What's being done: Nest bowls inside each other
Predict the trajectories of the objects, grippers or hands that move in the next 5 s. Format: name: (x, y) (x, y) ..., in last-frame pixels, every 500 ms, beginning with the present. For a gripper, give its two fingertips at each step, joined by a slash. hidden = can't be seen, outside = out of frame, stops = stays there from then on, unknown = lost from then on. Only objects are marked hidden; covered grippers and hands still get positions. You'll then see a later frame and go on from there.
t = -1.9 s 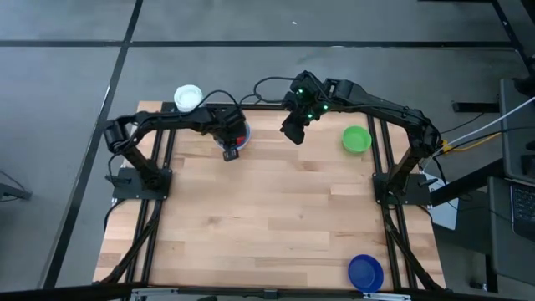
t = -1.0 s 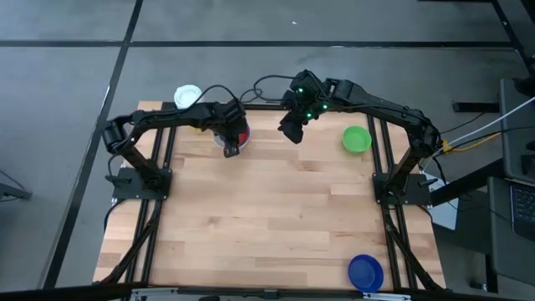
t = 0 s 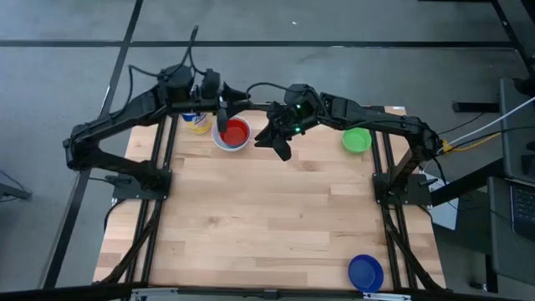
green bowl: (357, 139) (357, 139) (357, 139) (357, 139) (357, 139) (357, 139) (350, 139) (301, 125) (286, 134) (281, 148) (279, 145)
robot's left gripper: (251, 97)/(252, 104) (251, 108)/(253, 116) (253, 117)/(254, 125) (254, 116)/(254, 124) (254, 116)/(254, 124) (254, 117)/(254, 125) (253, 117)/(254, 124) (249, 107)/(250, 111) (237, 107)/(234, 110) (249, 116)/(241, 119) (264, 125)/(255, 128)
robot's right gripper: (255, 146)/(256, 140) (293, 175)/(295, 169) (336, 174)/(342, 169) (344, 150)/(349, 146) (342, 144)/(349, 139) (340, 144)/(345, 141) (339, 149)/(342, 148) (295, 126)/(295, 126) (303, 144)/(303, 144) (299, 152)/(299, 152) (298, 151)/(298, 151)

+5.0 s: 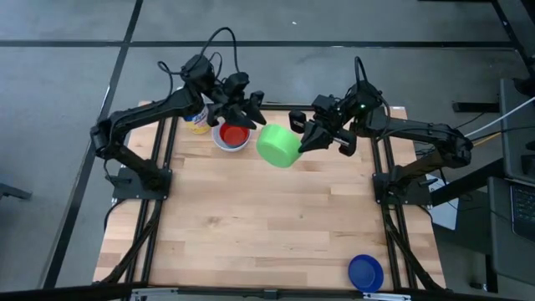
green bowl: (279, 145) (278, 148) (277, 151) (277, 151) (272, 145) (252, 120) (241, 125) (238, 128) stops
robot's left gripper: (264, 125)/(255, 128) (264, 133)/(254, 138) (258, 140)/(257, 141) (256, 146)/(256, 146) (259, 150)/(259, 150) (252, 122)/(252, 122) (243, 134)/(243, 135) (243, 137)/(243, 137) (243, 137)/(245, 141) (239, 134)/(240, 135) (242, 138)/(243, 141)
robot's right gripper: (298, 151)/(298, 151) (296, 151)/(296, 151) (297, 150)/(297, 150) (296, 138)/(292, 136) (303, 101)/(293, 94) (299, 92)/(293, 88) (298, 94)/(293, 90) stops

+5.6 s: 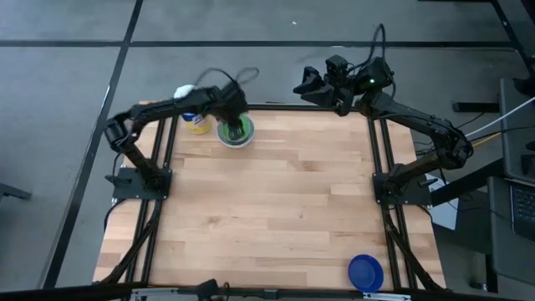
blue bowl: (365, 273) (365, 273) (365, 273) (365, 273) (365, 273) (364, 274) (363, 275) (362, 276) (361, 275) (343, 262) (318, 234)
robot's left gripper: (239, 121)/(242, 127) (227, 55)/(230, 63) (217, 77)/(218, 86) (233, 89)/(234, 99) (239, 95)/(239, 105) (239, 94)/(239, 104) (239, 92)/(240, 102) (239, 91)/(240, 102) (239, 95)/(240, 105) (243, 96)/(243, 106) (259, 120)/(259, 121)
robot's right gripper: (300, 97)/(293, 92) (315, 151)/(309, 149) (354, 229)/(355, 221) (365, 267)/(369, 259) (358, 266)/(363, 257) (358, 265)/(363, 256) (361, 266)/(366, 257) (361, 259)/(365, 250) (355, 261)/(360, 253) (354, 252)/(355, 252) (298, 212)/(298, 212)

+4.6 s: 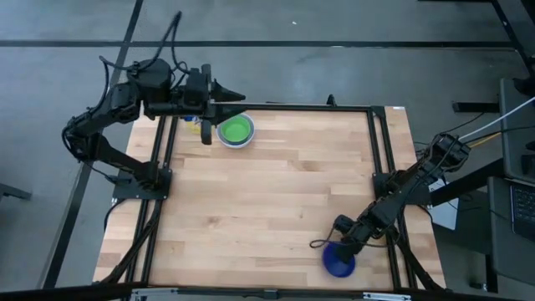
blue bowl: (339, 259) (313, 228) (288, 196) (279, 167) (271, 140) (263, 142) (257, 143) (253, 143) (255, 141) (256, 142) (256, 145)
robot's left gripper: (246, 99)/(246, 109) (260, 121)/(260, 121) (238, 119)/(238, 119) (254, 131)/(254, 131) (261, 145)/(261, 145) (249, 141)/(249, 141) (251, 146)/(251, 146) (253, 135)/(253, 135) (253, 145)/(253, 146) (254, 142)/(252, 151) (249, 151)/(246, 159)
robot's right gripper: (347, 250)/(347, 249) (286, 198)/(286, 198) (277, 165)/(277, 165) (293, 178)/(293, 178) (284, 136)/(284, 136) (267, 141)/(267, 141) (259, 139)/(259, 139) stops

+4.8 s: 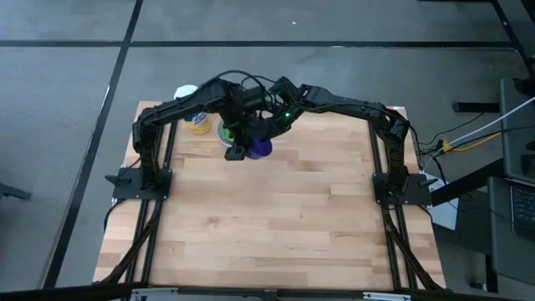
blue bowl: (257, 144) (254, 143) (250, 131) (246, 113) (242, 100) (239, 101) (237, 106) (237, 115) (237, 124) (236, 128) (237, 128)
robot's left gripper: (252, 148)/(249, 157) (246, 157)/(246, 157) (244, 149)/(243, 149) (242, 129)/(242, 129) (243, 113)/(243, 113) (235, 106)/(235, 107) (241, 122)/(241, 122) (246, 129)/(246, 129) (246, 133)/(246, 133) stops
robot's right gripper: (261, 141)/(261, 141) (260, 143)/(260, 143) (250, 117)/(251, 115) (263, 48)/(265, 45) (283, 46)/(286, 44) (297, 75)/(301, 71) (309, 62)/(313, 59) (306, 62)/(310, 60) (303, 63)/(306, 61) stops

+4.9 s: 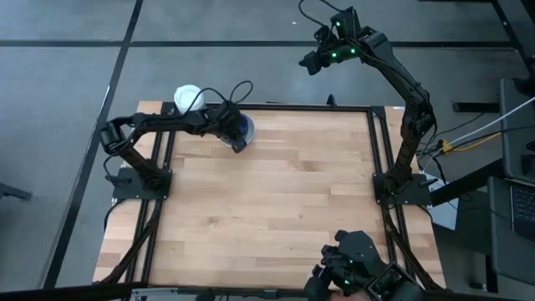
robot's left gripper: (243, 135)/(243, 135) (251, 137)/(252, 140) (255, 124)/(258, 130) (249, 132)/(252, 137) (257, 111)/(259, 116) (197, 95)/(198, 101) (162, 103)/(161, 106) (155, 132)/(154, 139) (120, 132)/(121, 140) (103, 130)/(106, 137) (169, 131)/(171, 140)
robot's right gripper: (300, 64)/(303, 62) (299, 65)/(302, 62) (296, 60)/(300, 55) (296, 62)/(299, 57) (297, 64)/(298, 59) (362, 93)/(364, 87) (388, 121)/(387, 117) (384, 146)/(381, 142) (444, 171)/(443, 165) (399, 160)/(398, 152) (347, 163)/(346, 155)

